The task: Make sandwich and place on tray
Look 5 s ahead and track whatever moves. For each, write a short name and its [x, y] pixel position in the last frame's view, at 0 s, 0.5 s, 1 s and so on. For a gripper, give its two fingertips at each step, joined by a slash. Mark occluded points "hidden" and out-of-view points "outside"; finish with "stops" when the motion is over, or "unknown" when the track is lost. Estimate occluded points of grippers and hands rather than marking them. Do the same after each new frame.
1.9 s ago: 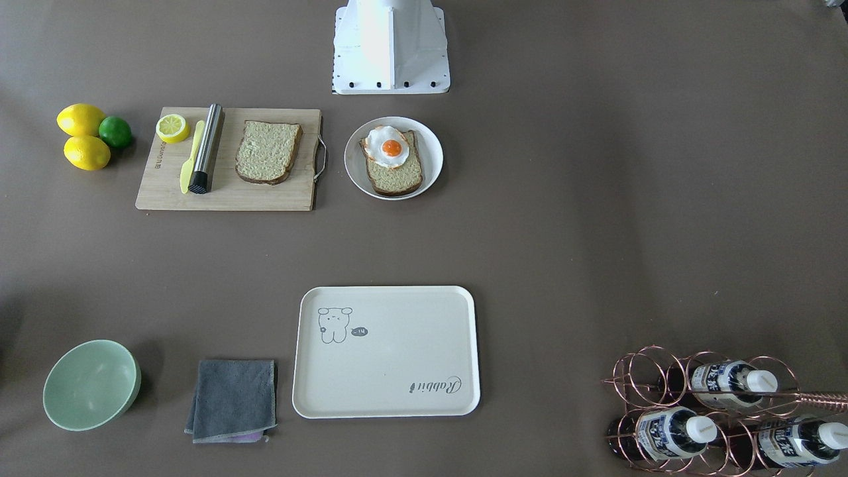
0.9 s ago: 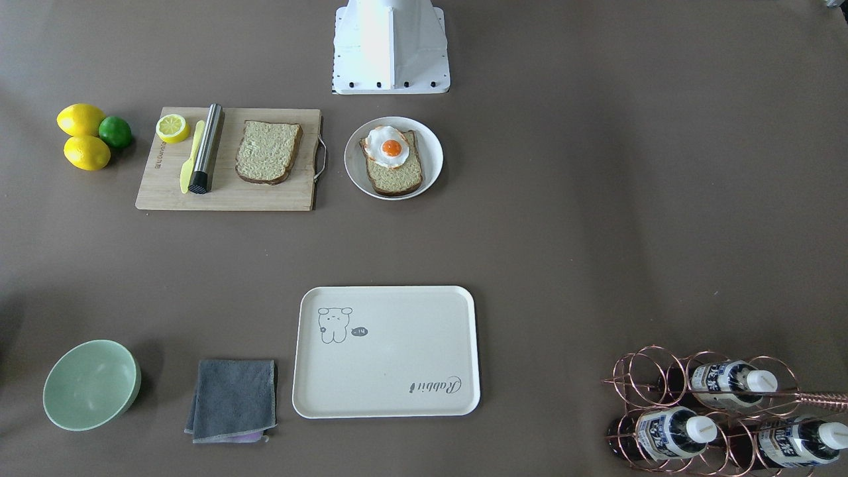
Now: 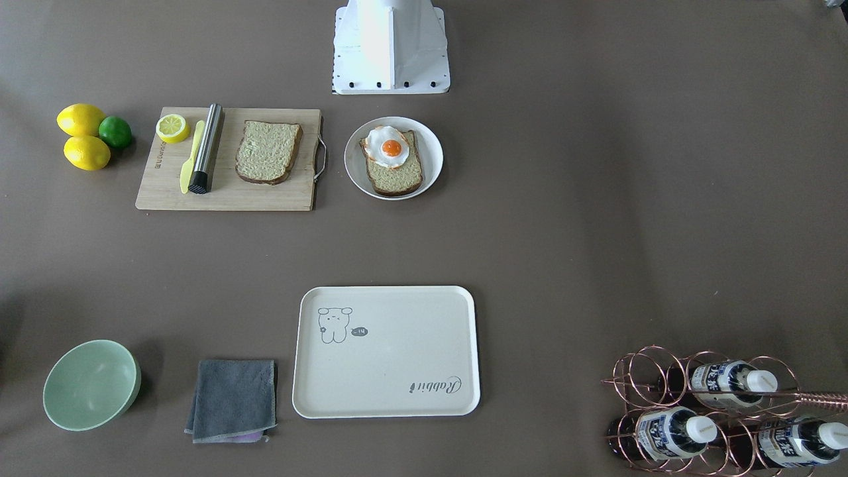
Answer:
robot's left gripper: outside outside outside outside outside outside outside outside outside outside/[840, 190] outside/[794, 198]

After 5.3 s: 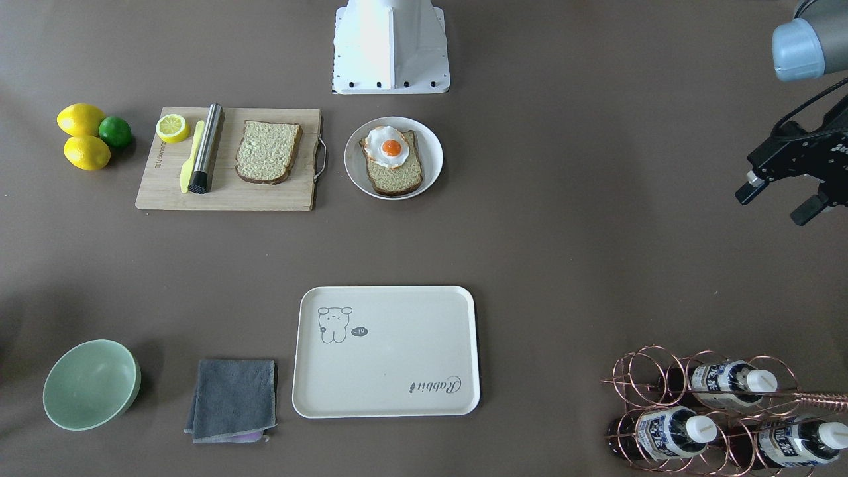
plain bread slice: [268, 151] [268, 151] [268, 151] [268, 151] [268, 151] [268, 151] [268, 151] [268, 151] [268, 151] [289, 149] [313, 146]
robot's left gripper: [797, 220]/[745, 200] [691, 214]/[644, 200] [633, 209]/[588, 199] [626, 207]/[581, 197] [623, 209]/[577, 198] [622, 210]/[576, 199] stops
robot's right gripper: outside [67, 204]/[17, 225] [135, 181]/[96, 199] [194, 165]/[156, 180] [231, 146]/[194, 161] [251, 142]/[215, 156] [254, 144]/[233, 152] [254, 146]/[233, 154] [251, 150]/[239, 154] [250, 148]/[248, 149] [266, 137]/[264, 138]

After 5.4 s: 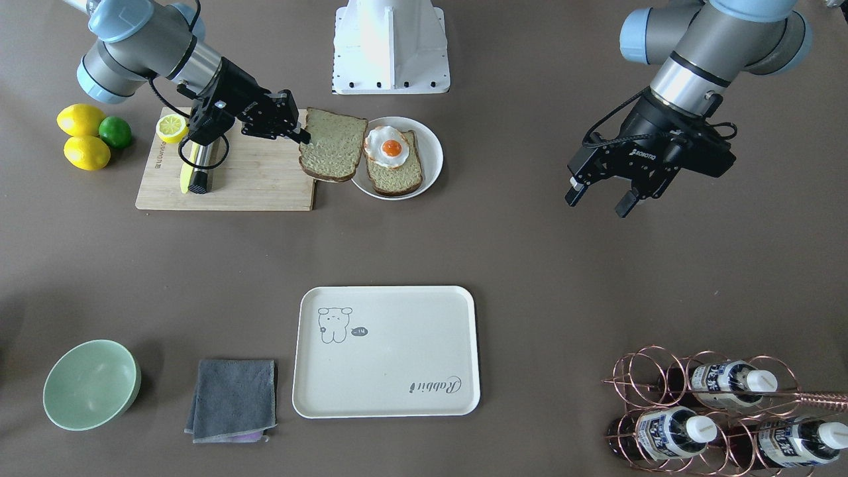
plain bread slice: [331, 144] [366, 149] [389, 153] stops
robot's left gripper: [617, 214]/[571, 203] [617, 218]/[571, 207] [618, 220]/[571, 210] [617, 220]/[570, 210] [613, 220]/[566, 209] [588, 213]/[542, 202] [527, 200]/[484, 190] [481, 182]/[443, 173] [461, 173]/[436, 167] [453, 167]/[431, 163] [448, 164]/[432, 161]
robot's right gripper: [309, 142]/[307, 143] [351, 146]/[349, 147] [370, 152]/[368, 153] [370, 152]/[369, 153] [372, 147]/[352, 158] [359, 143]/[327, 160] [309, 178]/[271, 188] [247, 212]/[201, 221] [212, 221]/[164, 230] stops

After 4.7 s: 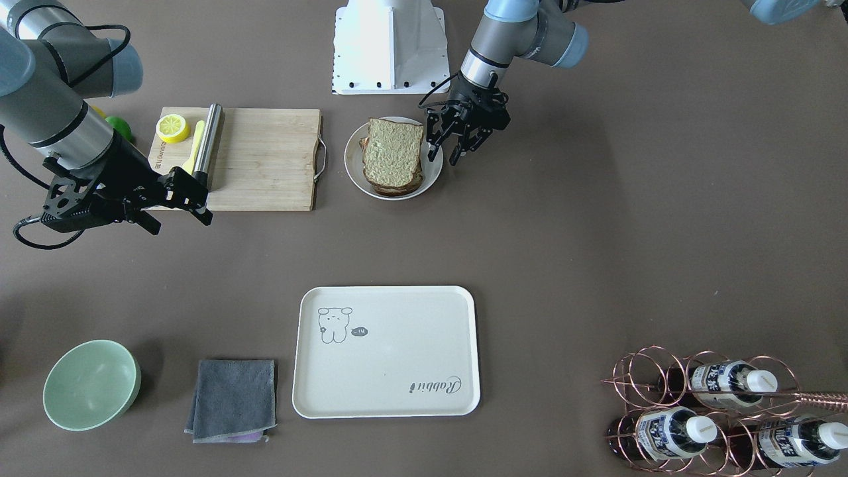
plain bread slice: [394, 154] [394, 154] [390, 150] [387, 145] [383, 149] [379, 184] [374, 218] [375, 259] [381, 305] [387, 351] [385, 356]
round white plate: [394, 158] [394, 158] [391, 154] [388, 150] [384, 155] [380, 188] [375, 221] [376, 261] [382, 308] [388, 354] [387, 358]
brown-crusted bread slice: [394, 163] [394, 163] [391, 159] [388, 155] [385, 160] [381, 193] [377, 227] [378, 266] [385, 311] [391, 357] [389, 360]
fried egg: [386, 146] [386, 146] [382, 142] [379, 137] [375, 141] [368, 175] [361, 209] [361, 250] [367, 296] [373, 342] [371, 346]
robot's left gripper: [451, 165]/[430, 161] [448, 164]/[433, 161] [444, 162]/[434, 160] [437, 158]/[436, 157] [433, 151]/[432, 151] [427, 158]/[426, 158] [422, 192]/[421, 192] [429, 256]/[428, 256] [427, 310]/[426, 310] [440, 332]/[438, 332] [432, 324]/[430, 325]

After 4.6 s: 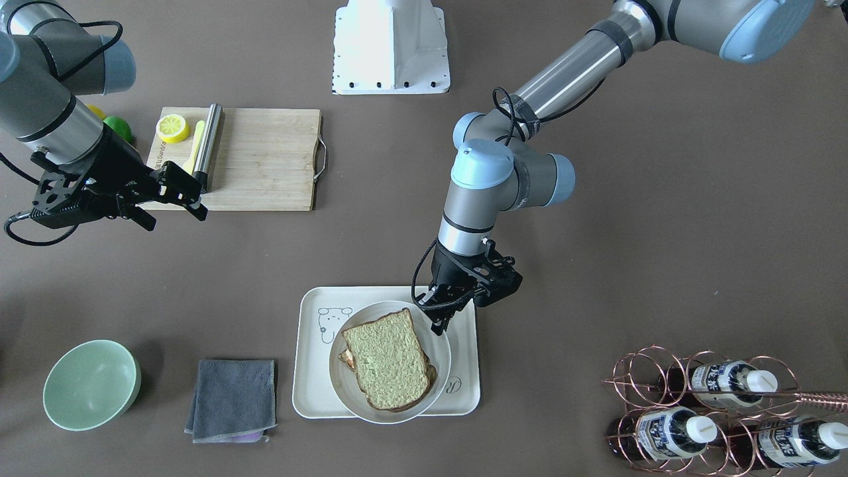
robot's left gripper: [439, 331]/[438, 332] [434, 323]/[427, 325] [462, 316]/[420, 326] [513, 308]/[465, 307] [598, 307]/[547, 301] [703, 296]/[655, 288] [791, 257]/[742, 240] outside/[821, 207] outside outside outside
robot's right gripper: [203, 217]/[155, 226] [195, 220]/[146, 229] [186, 217]/[138, 227] [166, 228]/[115, 240] [133, 252]/[79, 258] [80, 240]/[23, 250] outside outside outside outside outside

